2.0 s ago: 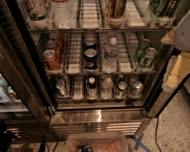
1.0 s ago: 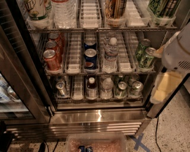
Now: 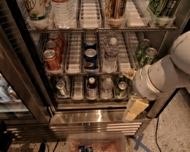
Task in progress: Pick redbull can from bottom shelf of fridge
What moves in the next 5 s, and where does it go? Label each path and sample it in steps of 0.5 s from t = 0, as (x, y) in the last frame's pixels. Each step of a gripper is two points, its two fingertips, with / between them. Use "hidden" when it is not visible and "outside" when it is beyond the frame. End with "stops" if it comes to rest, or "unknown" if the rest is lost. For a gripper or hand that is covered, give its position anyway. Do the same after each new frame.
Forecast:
robot gripper: (122, 73)/(126, 121) (120, 75)/(122, 121) (108, 80)/(108, 123) (99, 80)/(97, 121) (90, 80)/(87, 121) (89, 82)/(86, 122) (85, 86)/(80, 125) (79, 90)/(72, 125) (76, 90)/(67, 124) (77, 90)/(65, 122) (77, 88)/(62, 119)

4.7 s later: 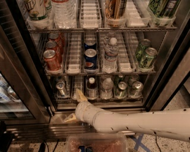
robot gripper: (77, 89)/(64, 121) (77, 88)/(61, 118) (77, 89)/(58, 117) (77, 90)/(56, 117) (77, 91)/(54, 115) (72, 92)/(55, 109) (69, 92)/(55, 104) (71, 91)/(54, 104) (76, 90)/(50, 109) (74, 91)/(51, 104) (72, 91)/(53, 101)

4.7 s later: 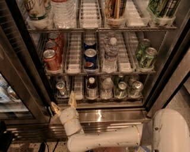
robot gripper: (73, 91)/(52, 103) (72, 90)/(53, 100) (71, 89)/(55, 96) (70, 89)/(56, 95) (69, 91)/(56, 96) (70, 87)/(56, 93) (70, 86)/(57, 91) (71, 87)/(57, 91) (68, 87)/(58, 91) (67, 88)/(57, 92) (67, 88)/(56, 93)

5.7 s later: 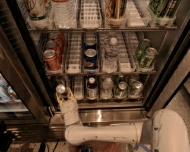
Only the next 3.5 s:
silver Red Bull can: (62, 91) (59, 96) (60, 102) (67, 104) (77, 102) (83, 99) (81, 99) (79, 102)
robot gripper: (68, 87)/(57, 93) (65, 91)/(52, 97) (66, 99)/(52, 104) (74, 101)/(61, 108) (83, 99)/(70, 106) (89, 96)/(77, 104) (86, 95)/(75, 106) (85, 97)/(73, 109)

